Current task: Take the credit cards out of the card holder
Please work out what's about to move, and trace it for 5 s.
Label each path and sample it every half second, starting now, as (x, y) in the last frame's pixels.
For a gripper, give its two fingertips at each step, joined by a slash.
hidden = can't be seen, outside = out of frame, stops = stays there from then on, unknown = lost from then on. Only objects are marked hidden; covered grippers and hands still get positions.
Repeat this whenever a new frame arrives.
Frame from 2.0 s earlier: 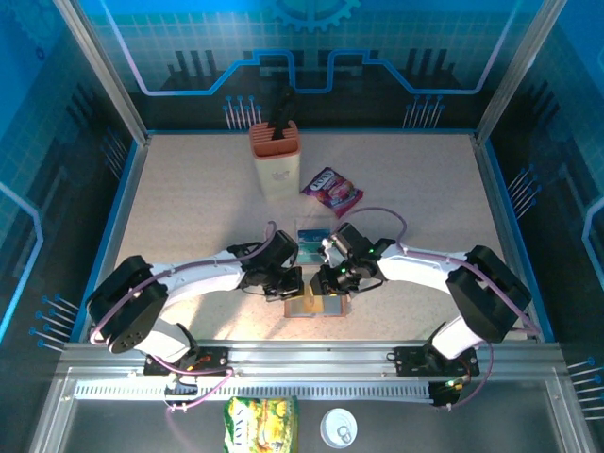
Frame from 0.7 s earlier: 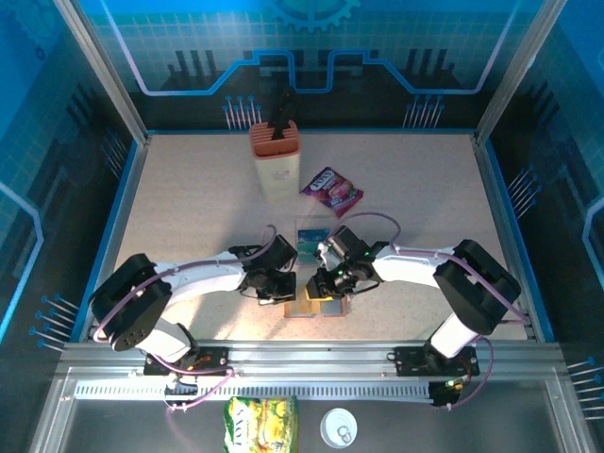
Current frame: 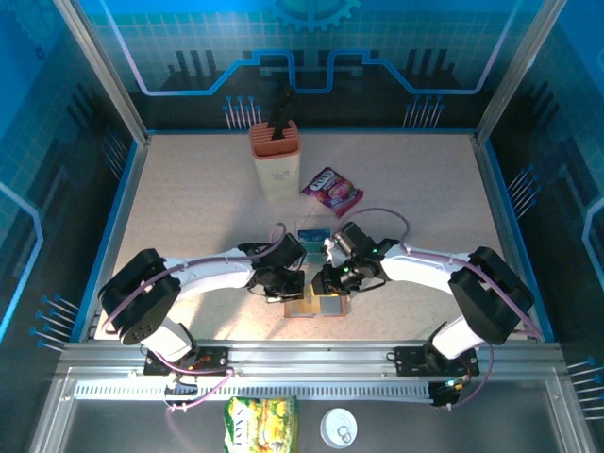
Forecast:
gold credit card: (311, 298) (311, 298) (311, 298) (312, 297) (314, 296) (316, 295) (322, 275) (322, 245) (318, 219) (318, 215) (315, 221)
robot's left gripper: (299, 299)/(299, 299) (298, 300)/(298, 300) (297, 299)/(297, 299) (298, 300)/(298, 300) (298, 301)/(298, 301) (297, 301)/(297, 301) (295, 301)/(295, 301) (290, 287)/(290, 287) (275, 292)/(276, 292) stops
robot's right gripper: (314, 294)/(321, 294) (314, 297)/(321, 298) (316, 300)/(323, 301) (314, 300)/(320, 301) (315, 300)/(317, 300) (323, 296)/(323, 296) (330, 282)/(330, 282) (336, 254)/(336, 254) (323, 215)/(323, 215) (324, 214)/(324, 214) (324, 216)/(325, 210)

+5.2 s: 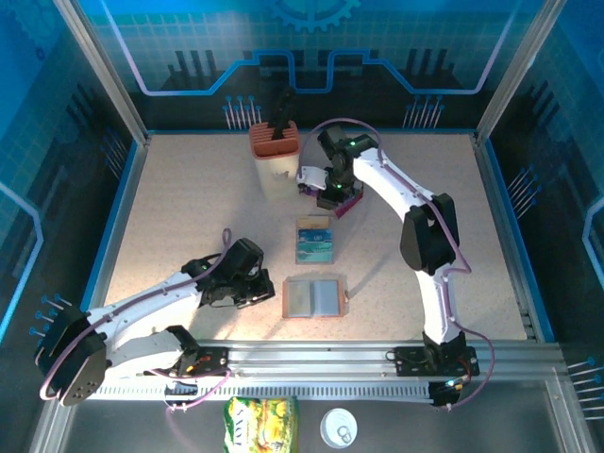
robot's left gripper: (270, 295)/(271, 294) (275, 295)/(276, 294) (281, 294)/(282, 294) (285, 298)/(285, 298) (284, 302)/(284, 302) (283, 303)/(284, 303) (282, 304)/(282, 304) (282, 305)/(282, 305) (284, 295)/(285, 294) (292, 296)/(296, 294) (288, 300)/(295, 297)
robot's right gripper: (321, 206)/(322, 199) (321, 221)/(325, 215) (310, 264)/(315, 260) (305, 286)/(310, 283) (304, 294)/(308, 292) (297, 302)/(305, 301) (299, 300)/(307, 300) (303, 301)/(311, 300) stops

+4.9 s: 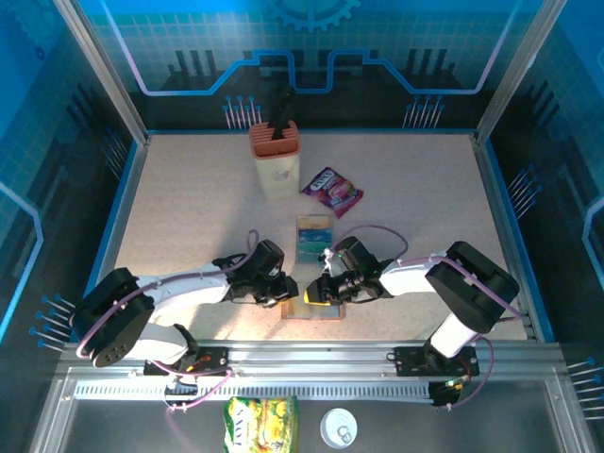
robot's left gripper: (288, 299)/(296, 296) (293, 296)/(296, 294) (301, 294)/(303, 293) (320, 293)/(325, 291) (325, 292)/(335, 289) (316, 285)/(328, 281) (319, 294)/(332, 290) (313, 278)/(325, 273) (284, 283)/(296, 278) (280, 288)/(292, 282) (281, 288)/(293, 282)
robot's right gripper: (306, 300)/(312, 301) (305, 300)/(310, 301) (307, 291)/(313, 292) (335, 276)/(343, 277) (340, 282)/(349, 283) (340, 282)/(349, 283) (342, 282)/(351, 283) (337, 285)/(346, 287) (313, 289)/(323, 289) (307, 293)/(317, 294) (308, 297)/(317, 297)

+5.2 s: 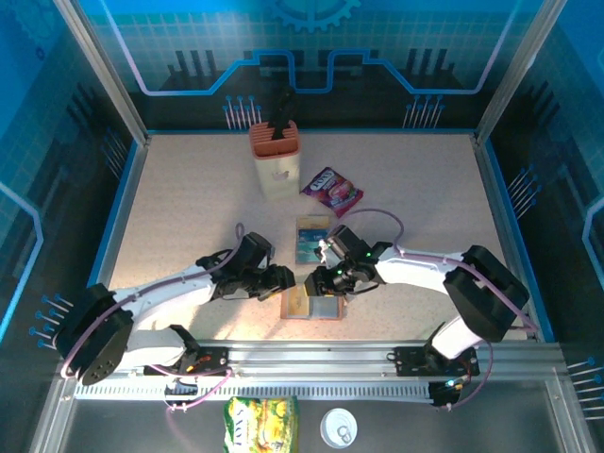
robot's left gripper: (281, 290)/(293, 285) (287, 294)/(293, 291) (287, 298)/(291, 296) (287, 295)/(291, 294) (289, 300)/(290, 300) (289, 296)/(290, 296) (288, 294)/(289, 294) (288, 300)/(288, 300) stops
robot's right gripper: (308, 294)/(317, 294) (305, 290)/(315, 290) (306, 290)/(316, 290) (305, 291)/(315, 291) (305, 292)/(315, 292) (304, 292)/(314, 292) (302, 296)/(313, 296) (301, 295)/(312, 295) (299, 296)/(309, 296) (300, 303)/(309, 304) (299, 302)/(307, 303)

